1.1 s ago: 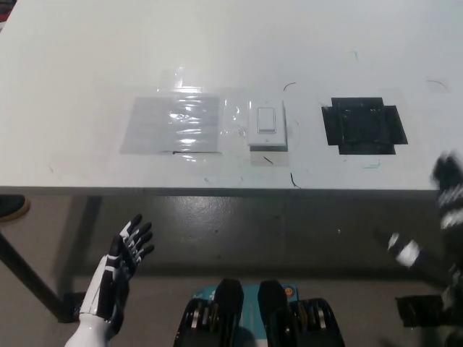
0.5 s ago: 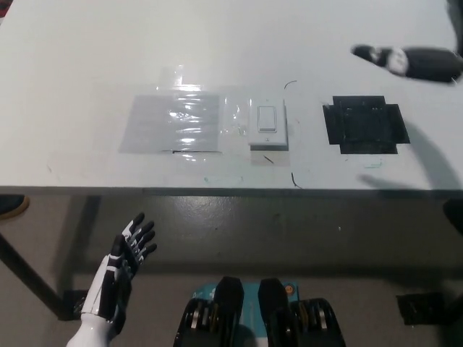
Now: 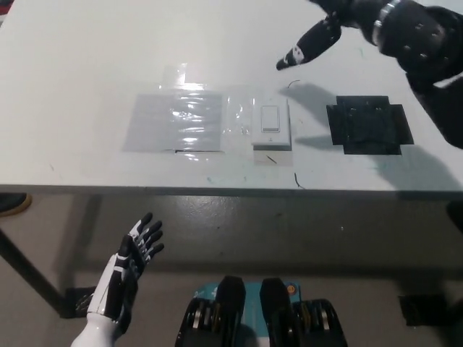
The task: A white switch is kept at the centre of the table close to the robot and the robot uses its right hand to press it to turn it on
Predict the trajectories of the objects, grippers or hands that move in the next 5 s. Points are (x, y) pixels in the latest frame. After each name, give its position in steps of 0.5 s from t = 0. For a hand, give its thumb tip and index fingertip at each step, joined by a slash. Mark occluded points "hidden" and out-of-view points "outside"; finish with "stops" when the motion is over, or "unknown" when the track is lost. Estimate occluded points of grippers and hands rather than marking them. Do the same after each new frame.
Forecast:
left hand: (127, 237)/(150, 215) (132, 238)/(155, 215) (133, 239)/(156, 215) (133, 239)/(156, 215) (133, 238)/(157, 215) (135, 237)/(157, 214) (136, 239)/(157, 216) (136, 243)/(157, 221) (138, 247)/(158, 226) (136, 253)/(157, 233) (132, 259)/(154, 240)
right hand: (278, 67)/(251, 0) (284, 121)/(245, 51) (287, 151)/(248, 92) (285, 170)/(247, 115) (289, 179)/(250, 125) (297, 189)/(255, 134) (311, 161)/(272, 98) (352, 84)/(351, 14) outside outside (369, 327)/(412, 267)

